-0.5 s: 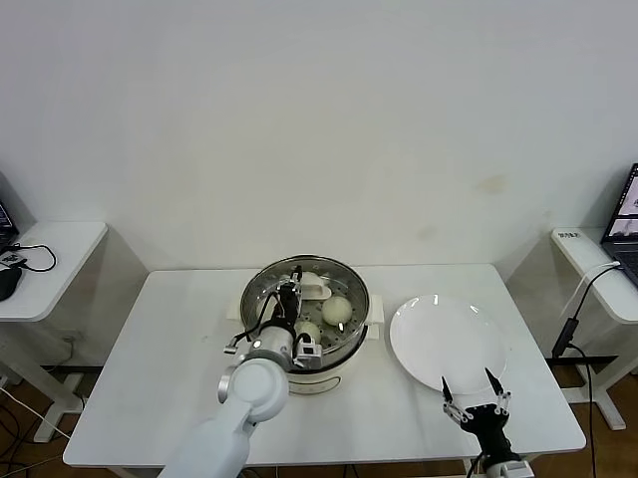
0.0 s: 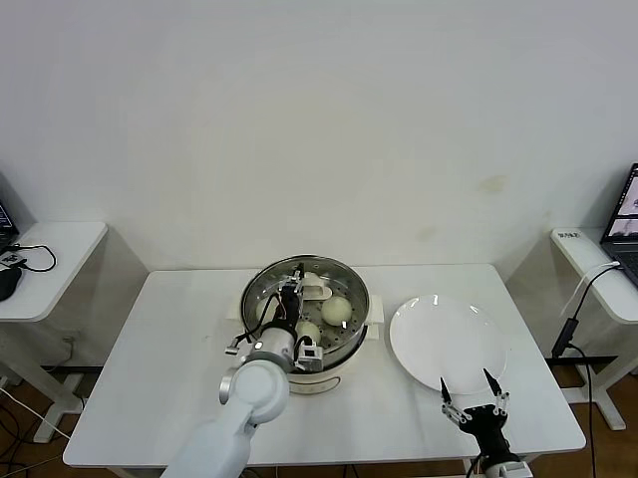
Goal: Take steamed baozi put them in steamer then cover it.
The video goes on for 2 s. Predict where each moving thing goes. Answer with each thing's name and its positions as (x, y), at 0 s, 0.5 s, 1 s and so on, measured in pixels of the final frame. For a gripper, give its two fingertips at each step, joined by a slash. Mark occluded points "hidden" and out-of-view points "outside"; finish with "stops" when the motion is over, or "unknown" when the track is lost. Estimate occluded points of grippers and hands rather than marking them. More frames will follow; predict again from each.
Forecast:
robot's left gripper: (301, 265)/(302, 271) (292, 259)/(297, 283) (269, 276)/(292, 307) (181, 342)/(230, 355) (134, 396)/(184, 395)
robot's right gripper: (483, 370)/(442, 378) (482, 372)/(441, 380) (483, 376)/(442, 385) (475, 380)/(435, 389) (463, 389)/(424, 400)

